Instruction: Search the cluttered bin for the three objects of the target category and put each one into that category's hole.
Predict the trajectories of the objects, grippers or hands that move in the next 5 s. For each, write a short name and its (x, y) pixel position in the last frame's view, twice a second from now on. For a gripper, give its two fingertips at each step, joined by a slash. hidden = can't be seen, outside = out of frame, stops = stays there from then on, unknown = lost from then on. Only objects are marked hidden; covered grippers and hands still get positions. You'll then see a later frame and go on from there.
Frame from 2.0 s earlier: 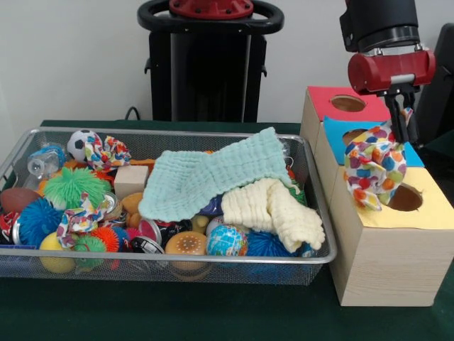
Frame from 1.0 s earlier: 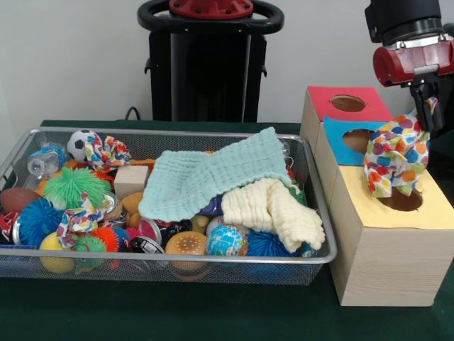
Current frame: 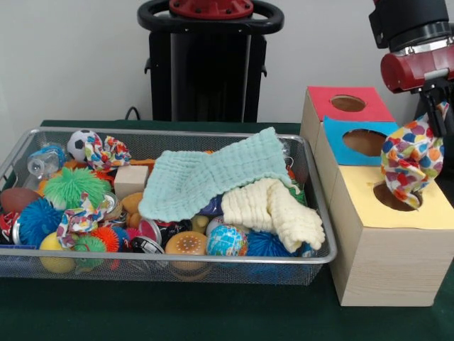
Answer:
crumpled polka-dot paper: (413, 158) (413, 163) (416, 165) (414, 166) (412, 169) (408, 176) (403, 180) (394, 183) (395, 185) (401, 186) (400, 187)
gripper: (443, 135)/(443, 135) (446, 143)/(446, 143) (452, 145)/(452, 145) (448, 146)/(448, 146) (444, 151)/(444, 151) (436, 159)/(436, 159) (424, 165)/(424, 165) (407, 169)/(407, 169) (416, 169)/(416, 169) (420, 175)/(420, 175) (412, 182)/(412, 182)

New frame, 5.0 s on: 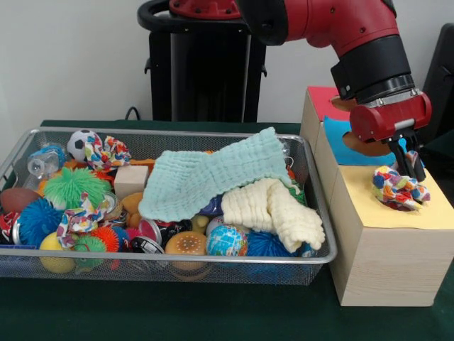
gripper: (414, 181)/(414, 181) (411, 186)/(411, 186) (411, 186)/(411, 186) (412, 187)/(412, 187) (412, 187)/(412, 187) (422, 184)/(400, 193) (423, 184)/(400, 193) (431, 184)/(407, 193) (436, 183)/(412, 192) (435, 186)/(411, 196) (431, 192)/(406, 202)

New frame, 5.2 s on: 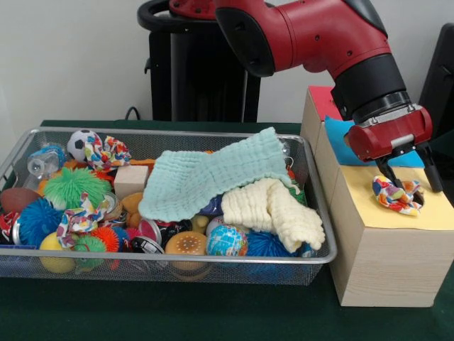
crumpled polka-dot paper: (397, 195) (396, 195) (392, 193) (392, 188) (394, 187) stops
gripper: (431, 192)/(406, 202) (431, 192)/(406, 201) (428, 188)/(401, 197) (433, 180)/(406, 189) (438, 177)/(409, 186) (443, 171)/(413, 180) (444, 163)/(413, 171) (425, 167)/(394, 173) (408, 170)/(377, 174) (406, 172)/(375, 176) (404, 172)/(373, 177)

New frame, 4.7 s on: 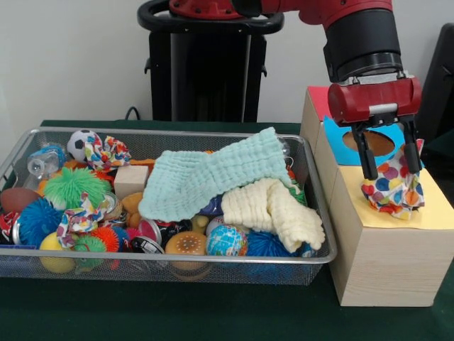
crumpled polka-dot paper: (394, 185) (396, 184) (400, 182) (401, 182) (401, 182) (401, 182) (402, 184) (400, 188) stops
gripper: (406, 172)/(374, 177) (402, 173)/(370, 177) (388, 175)/(381, 176) (385, 176)/(385, 176) (384, 178)/(384, 178) (390, 182)/(390, 182) (397, 184)/(397, 184) (397, 187)/(397, 187) (395, 190)/(395, 190) (396, 191)/(396, 191) (396, 195)/(396, 195)

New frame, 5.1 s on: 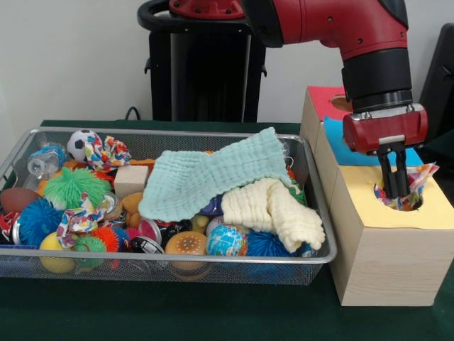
gripper: (394, 196)/(394, 196) (393, 202)/(393, 202) (392, 213)/(392, 213) (392, 227)/(392, 227) (389, 227)/(389, 227) (390, 226)/(390, 226) (389, 219)/(389, 219) (391, 213)/(391, 213) (399, 200)/(399, 200) (399, 176)/(399, 176) (378, 147)/(378, 147)

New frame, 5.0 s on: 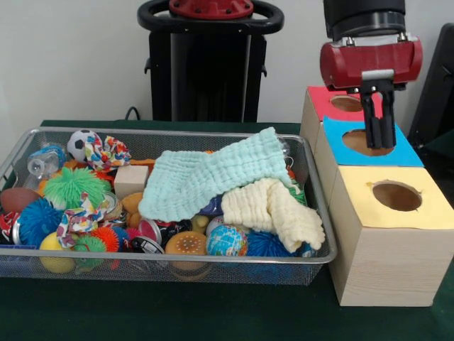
gripper: (379, 148)/(379, 148) (341, 127)/(341, 127) (286, 119)/(286, 119) (256, 117)/(256, 117) (234, 117)/(234, 117) (199, 117)/(199, 117) (154, 114)/(154, 114) (141, 102)/(141, 102) (144, 85)/(144, 85) (157, 86)/(157, 86) (150, 95)/(150, 95)

